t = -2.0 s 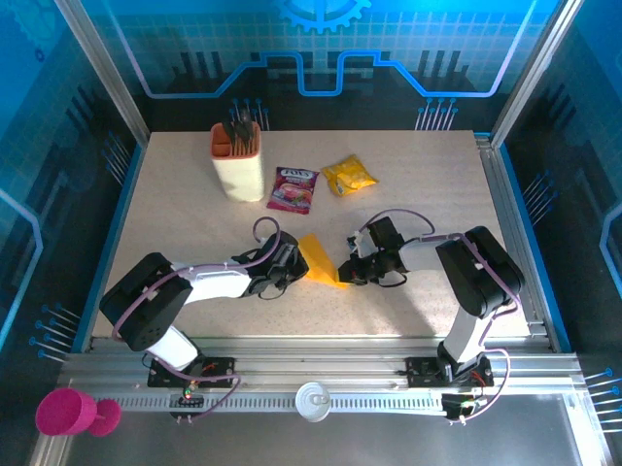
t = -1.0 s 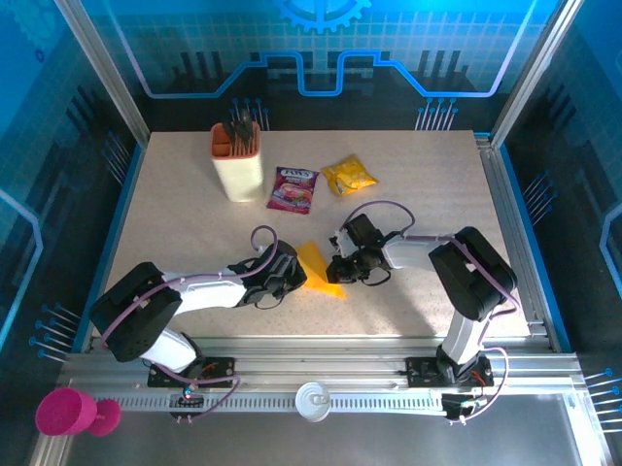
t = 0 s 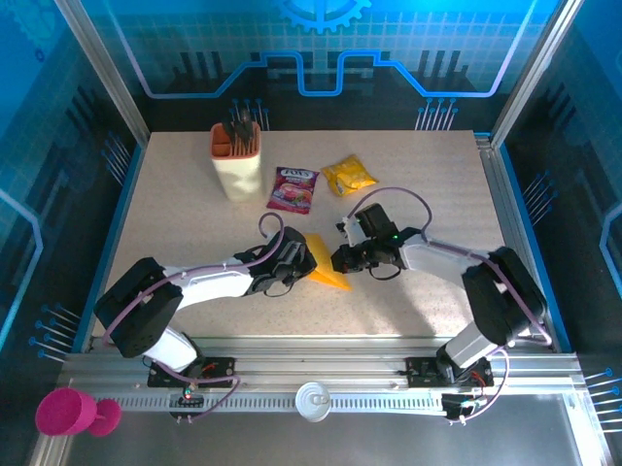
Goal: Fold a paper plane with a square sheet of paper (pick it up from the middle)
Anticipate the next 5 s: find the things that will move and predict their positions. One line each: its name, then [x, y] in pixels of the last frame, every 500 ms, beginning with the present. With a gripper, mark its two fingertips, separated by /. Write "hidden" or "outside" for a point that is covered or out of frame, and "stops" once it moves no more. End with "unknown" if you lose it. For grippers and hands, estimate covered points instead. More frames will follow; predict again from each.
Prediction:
orange folded paper: [317, 261] [315, 265] [313, 266] [307, 268] [306, 269] [305, 269] [305, 269] [306, 268] stops
robot's left gripper: [312, 263]/[312, 263] [309, 265]/[309, 265] [308, 266]/[308, 266] [307, 264]/[307, 264] [301, 265]/[309, 260] [288, 258]/[299, 252] [296, 271]/[296, 271] [304, 279]/[304, 279] [305, 276]/[305, 276] [315, 267]/[315, 267] [320, 269]/[320, 269]
robot's right gripper: [332, 266]/[333, 266] [329, 281]/[335, 277] [326, 288]/[335, 281] [330, 283]/[334, 280] [330, 284]/[330, 284] [329, 283]/[329, 283] [326, 286]/[327, 286] stops

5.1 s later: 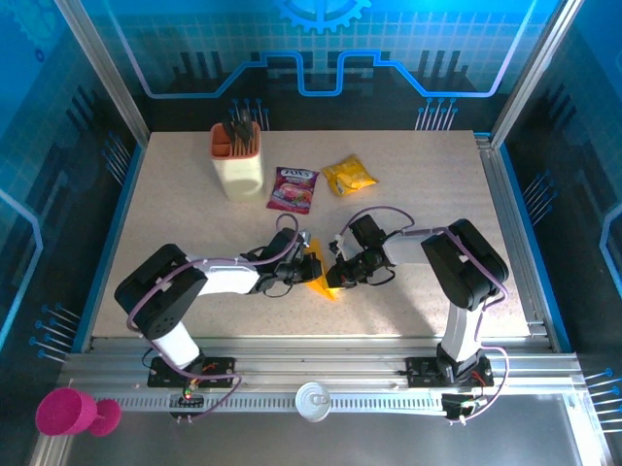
robot's left gripper: [320, 269]/[320, 269] [320, 266]/[320, 266] [314, 253]/[314, 252] [313, 254]/[313, 254] [313, 253]/[313, 253] [312, 253]/[312, 253] [313, 254]/[313, 254] [313, 254]/[313, 254] [312, 253]/[312, 253] stops
robot's right gripper: [327, 288]/[327, 288] [327, 288]/[327, 288] [327, 288]/[327, 288] [332, 272]/[336, 273] [313, 281]/[314, 281] [320, 285]/[320, 285] [326, 287]/[327, 287] [331, 297]/[331, 297] [346, 291]/[346, 291] [322, 278]/[322, 278] [326, 286]/[327, 286]

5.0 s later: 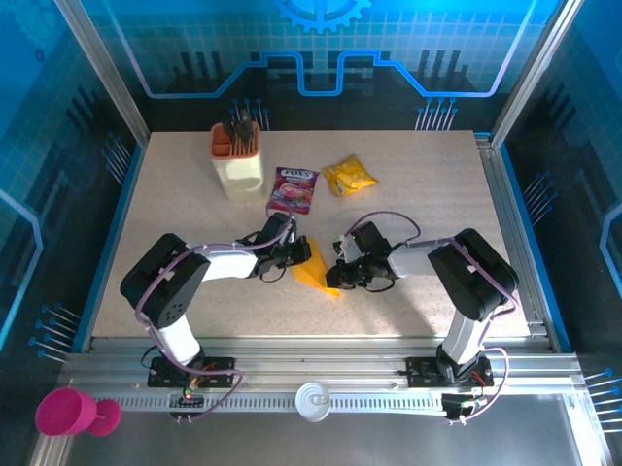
robot's left gripper: [308, 252]/[308, 252] [322, 265]/[322, 265] [321, 269]/[321, 269] [309, 260]/[309, 260] [290, 247]/[290, 247] [260, 236]/[260, 236] [307, 258]/[307, 258] [309, 255]/[309, 255] stops
robot's right gripper: [326, 286]/[327, 286] [326, 286]/[327, 286] [327, 286]/[327, 286] [327, 288]/[328, 288] [328, 288]/[328, 288] [327, 288]/[328, 288] [327, 288]/[327, 288] [329, 288]/[329, 288] [335, 293]/[335, 293] [339, 301]/[339, 301] [345, 288]/[348, 288]

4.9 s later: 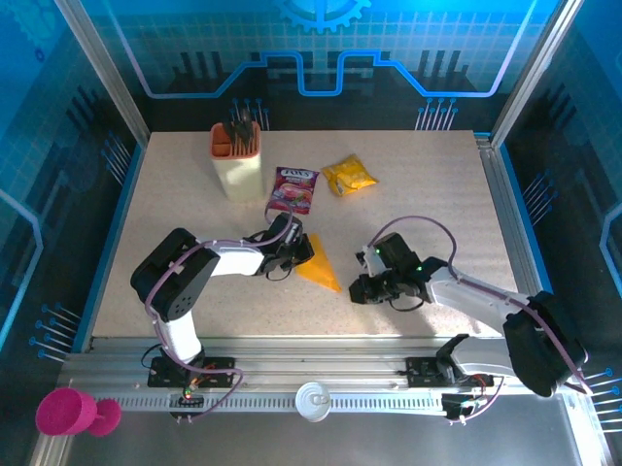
orange folded paper: [312, 260] [312, 260] [312, 260] [311, 260] [316, 254] [345, 231] [384, 210] [377, 236] [360, 251] stops
robot's left gripper: [308, 253]/[308, 253] [308, 253]/[308, 253] [308, 253]/[308, 253] [307, 252]/[307, 252] [306, 252]/[306, 252] [277, 236]/[291, 228] [249, 260]/[267, 250] [245, 264]/[263, 253] [255, 268]/[273, 257] [346, 268]/[362, 267] [366, 263]/[372, 263]
robot's right gripper: [350, 297]/[352, 297] [337, 290]/[344, 291] [336, 291]/[345, 293] [333, 289]/[339, 291] [334, 286]/[335, 286] [350, 240]/[351, 240] [403, 241]/[403, 241] [373, 273]/[374, 273] [342, 270]/[360, 261] [384, 257]/[400, 262] [388, 258]/[400, 265]

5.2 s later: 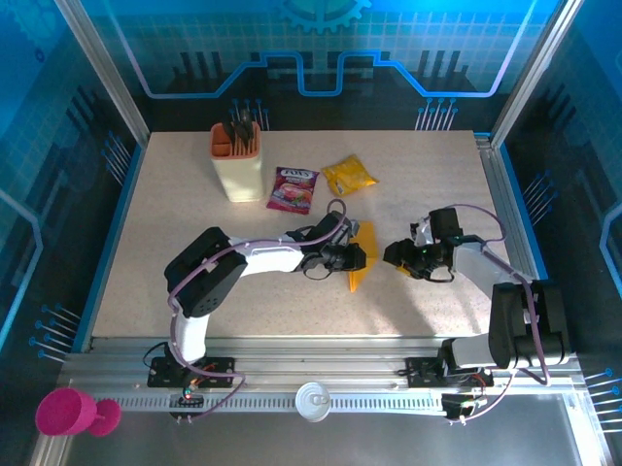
orange folded paper: [360, 251] [353, 256] [347, 260] [343, 263] [341, 263] [340, 264] [339, 265] [337, 266] [334, 267] [337, 269] [342, 273]
robot's left gripper: [360, 263]/[364, 263] [348, 270]/[350, 270] [339, 278]/[340, 278] [338, 278]/[338, 278] [336, 278]/[336, 278] [328, 266]/[340, 269] [335, 289]/[347, 299] [333, 286]/[340, 293] [332, 288]/[332, 288] [332, 292]/[332, 292] [333, 296]/[333, 296]
robot's right gripper: [384, 259]/[396, 267] [374, 260]/[386, 267] [359, 269]/[370, 275] [354, 269]/[363, 275] [354, 269]/[356, 271] [354, 269]/[354, 269] [352, 271]/[353, 271] [351, 272]/[352, 272] [349, 267]/[357, 271] [345, 241]/[350, 242] [335, 258]/[338, 258]

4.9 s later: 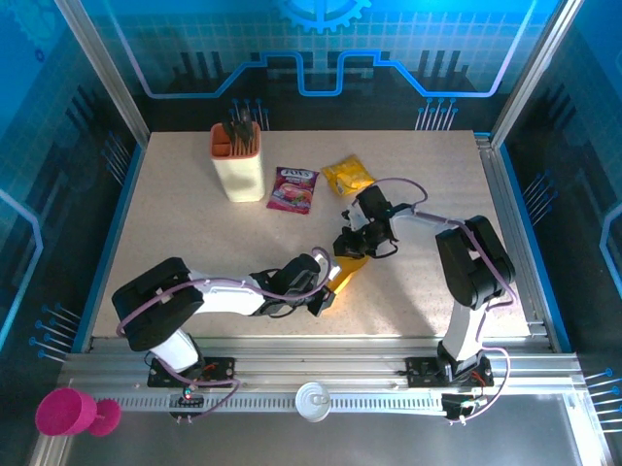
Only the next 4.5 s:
robot's right gripper: [334, 256]/[337, 256] [335, 257]/[338, 258] [343, 260]/[346, 260] [333, 252]/[334, 252] [334, 258]/[335, 258] [333, 258]/[333, 258] [338, 249]/[339, 249] [335, 283]/[335, 283] [331, 282]/[331, 282] [327, 282]/[328, 282]

